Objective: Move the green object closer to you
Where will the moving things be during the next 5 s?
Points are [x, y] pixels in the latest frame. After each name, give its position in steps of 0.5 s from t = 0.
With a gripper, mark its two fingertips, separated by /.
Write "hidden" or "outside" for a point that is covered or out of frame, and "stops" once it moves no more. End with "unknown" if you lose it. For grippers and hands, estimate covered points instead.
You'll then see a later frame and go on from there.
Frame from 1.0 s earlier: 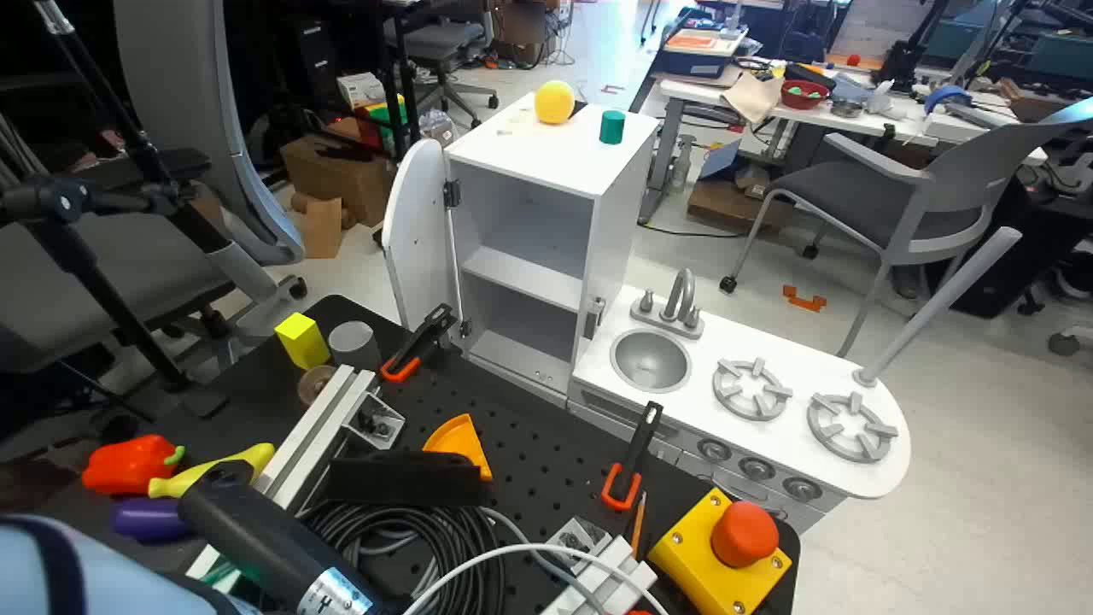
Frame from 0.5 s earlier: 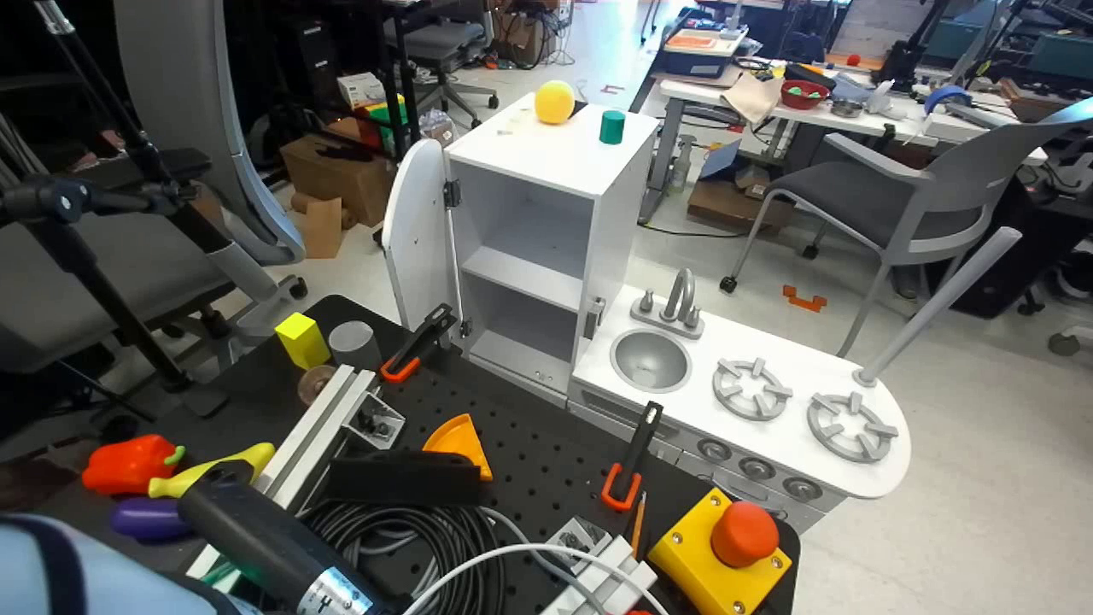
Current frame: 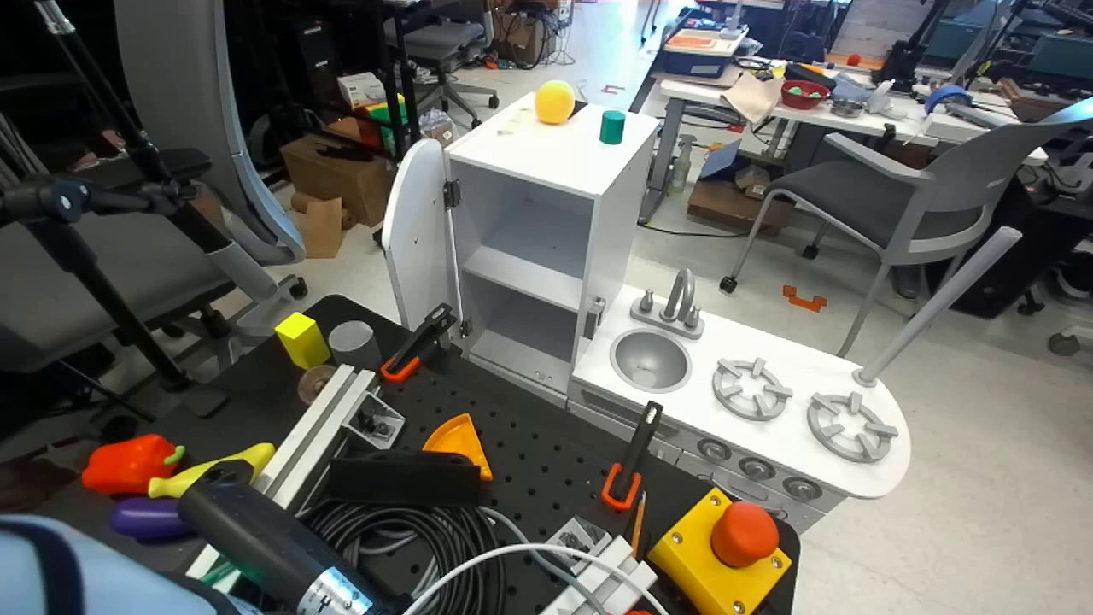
gripper: outside outside outside [656, 37]/[624, 9] [646, 86]/[623, 61] [626, 119]/[609, 95] [623, 134]/[609, 113] [627, 140]/[614, 120] [619, 141]/[612, 131] [618, 136]/[612, 127] [594, 127]/[586, 119]

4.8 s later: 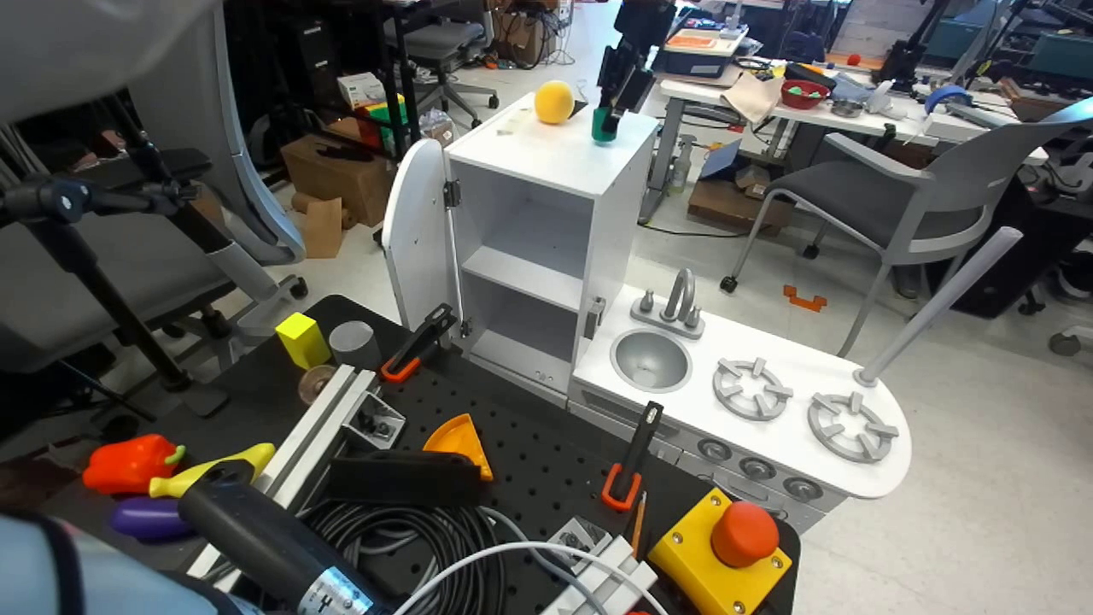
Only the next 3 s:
green cylinder: [605, 125] [580, 122] [564, 129] [551, 139] stops
gripper: [607, 132]/[600, 123] [580, 126]/[571, 119] [572, 135]/[560, 130] [558, 145]/[545, 141] [554, 144]/[540, 139] [562, 149]/[532, 140] [581, 123]/[547, 113]

